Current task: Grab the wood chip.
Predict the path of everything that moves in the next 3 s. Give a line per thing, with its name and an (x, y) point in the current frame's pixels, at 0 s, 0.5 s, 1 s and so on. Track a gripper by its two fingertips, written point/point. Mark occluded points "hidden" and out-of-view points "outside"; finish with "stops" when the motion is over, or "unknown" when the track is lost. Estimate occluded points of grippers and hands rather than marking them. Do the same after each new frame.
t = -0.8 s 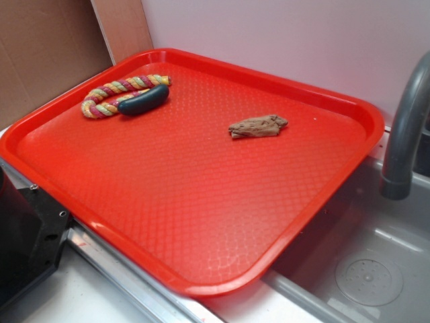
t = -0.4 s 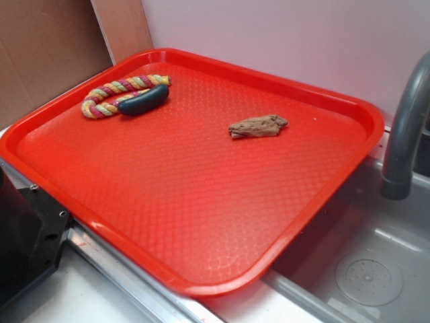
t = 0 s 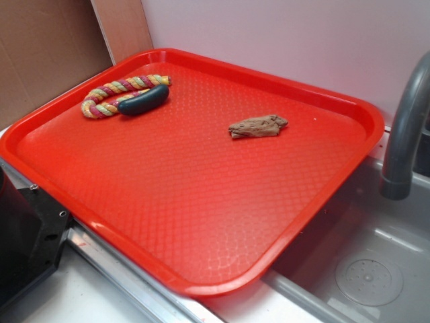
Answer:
brown wood chip: (258, 127) (258, 127) (258, 127) (258, 127) (257, 124) (255, 122) (239, 112)
robot's right gripper: outside (72, 22)/(93, 36) (151, 76)/(179, 103) (232, 94)/(261, 121) (240, 112)/(263, 139) (251, 122)/(267, 142) (237, 124)/(251, 138)

